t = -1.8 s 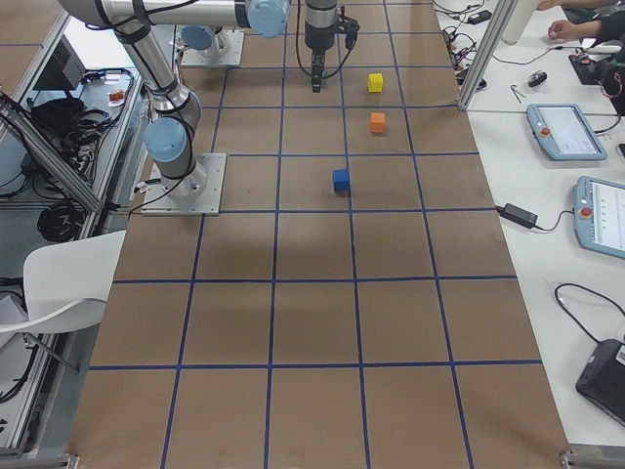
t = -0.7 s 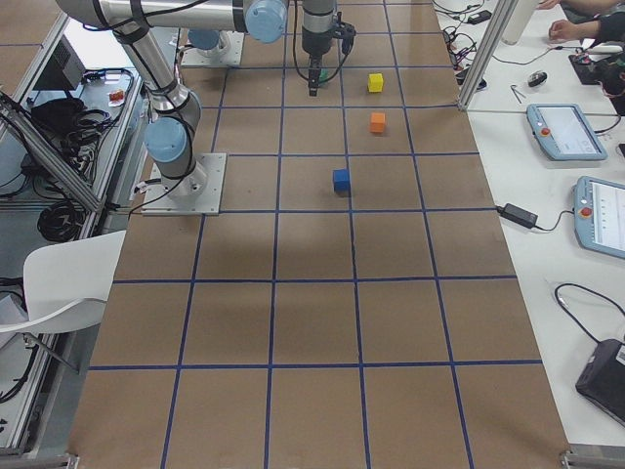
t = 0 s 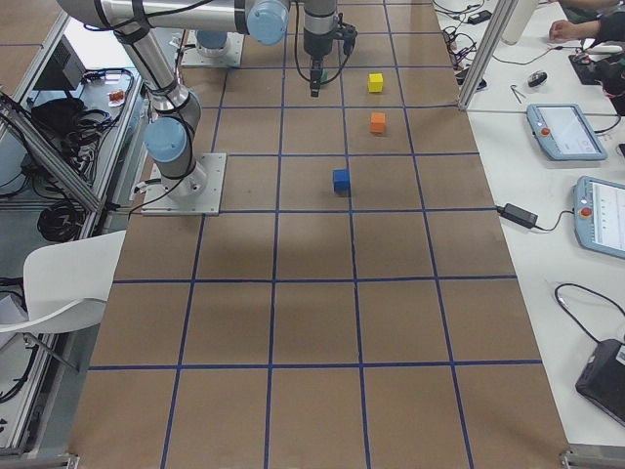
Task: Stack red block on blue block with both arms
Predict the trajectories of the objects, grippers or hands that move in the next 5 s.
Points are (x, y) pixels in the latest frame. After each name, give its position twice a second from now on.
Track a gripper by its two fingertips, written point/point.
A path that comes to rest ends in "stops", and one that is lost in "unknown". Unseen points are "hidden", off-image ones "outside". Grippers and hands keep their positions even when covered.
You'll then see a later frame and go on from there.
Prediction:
red block: hidden hidden hidden hidden hidden (341, 68) (342, 88) (342, 96) (341, 100) stops
robot's left gripper: (333, 11)/(332, 22) (327, 25)/(326, 36) (325, 35)/(325, 43) (328, 31)/(328, 38) (342, 34)/(341, 41) (340, 62)/(339, 70) (340, 88)/(340, 95) (342, 96)/(341, 106) (355, 65)/(354, 78) (351, 12)/(347, 25) outside
robot's right gripper: (316, 77)/(315, 96) (316, 78)/(314, 97) (317, 78)/(315, 98) (321, 79)/(319, 99) (327, 81)/(325, 101) (327, 79)/(326, 99) (329, 76)/(328, 96) (327, 77)/(326, 97) (324, 79)/(322, 99) (324, 84)/(322, 104) (339, 86)/(336, 105)

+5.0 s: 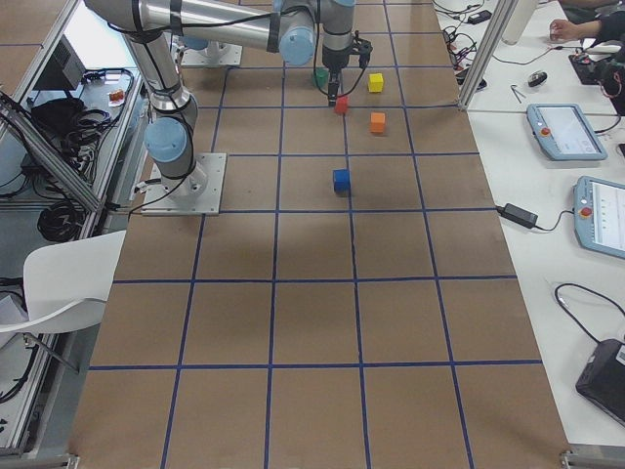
red block: (341, 104) (341, 104) (341, 104) (341, 104) (341, 104) (341, 104) (341, 104) (343, 103) (351, 113) (357, 124) (356, 144)
robot's right gripper: (337, 87)/(335, 105) (344, 83)/(343, 101) (348, 83)/(345, 99) (348, 86)/(346, 101) (345, 93)/(343, 108) (343, 94)/(341, 110) (343, 96)/(341, 109) (345, 92)/(344, 102) (350, 93)/(349, 103) (361, 118)/(360, 129) (360, 138)/(361, 150)

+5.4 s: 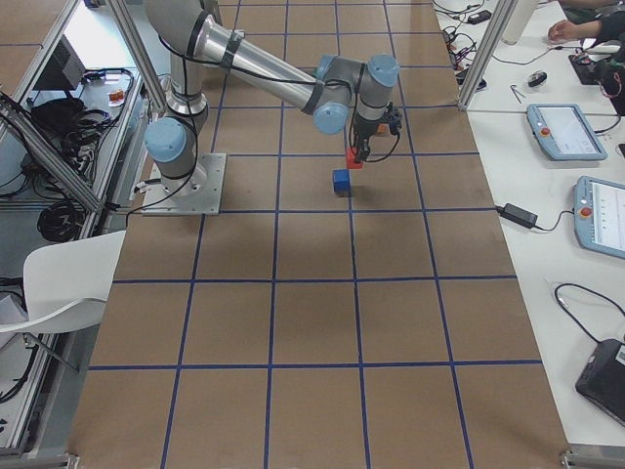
red block: (355, 158) (353, 163) (351, 168) (347, 170) stops
robot's right gripper: (356, 150)/(358, 162) (354, 156)/(356, 169) (353, 162)/(355, 174) (349, 163)/(350, 175) (347, 163)/(348, 175) (346, 163)/(348, 175) (345, 163)/(347, 176) (343, 159)/(346, 179) (345, 143)/(348, 164) (335, 107)/(335, 129) (329, 86)/(328, 106)

